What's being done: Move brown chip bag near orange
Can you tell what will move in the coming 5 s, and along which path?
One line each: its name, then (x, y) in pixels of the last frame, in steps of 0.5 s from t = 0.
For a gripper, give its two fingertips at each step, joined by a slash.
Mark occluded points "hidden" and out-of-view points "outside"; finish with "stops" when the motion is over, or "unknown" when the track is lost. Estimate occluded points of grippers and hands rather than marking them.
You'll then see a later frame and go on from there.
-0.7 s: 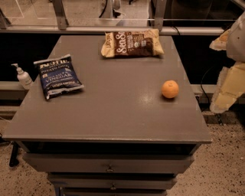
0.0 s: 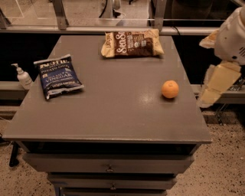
brown chip bag: (132, 44) (132, 44) (132, 44) (132, 44) (132, 44) (132, 44) (131, 44) (129, 45) (133, 48) (139, 52) (143, 56)
robot gripper: (202, 105)/(201, 44) (171, 87)/(175, 33) (140, 69)/(149, 23) (131, 62)/(139, 26) (127, 59)/(135, 30) (127, 57)/(135, 34) (129, 53)/(135, 39) (131, 48)/(134, 40) (136, 47)/(138, 40) (142, 49)/(145, 42) (149, 53)/(150, 45)

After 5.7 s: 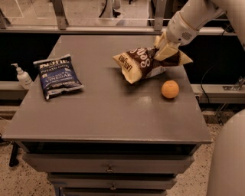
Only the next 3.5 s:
brown chip bag: (150, 62) (150, 65) (151, 68) (151, 70) stops
robot gripper: (157, 59)/(157, 49) (157, 64)/(157, 53) (157, 69)/(157, 58) (159, 73)/(158, 59) (165, 76)/(159, 53) (171, 79)/(160, 46) (187, 80)/(178, 44) (209, 80)/(203, 43)

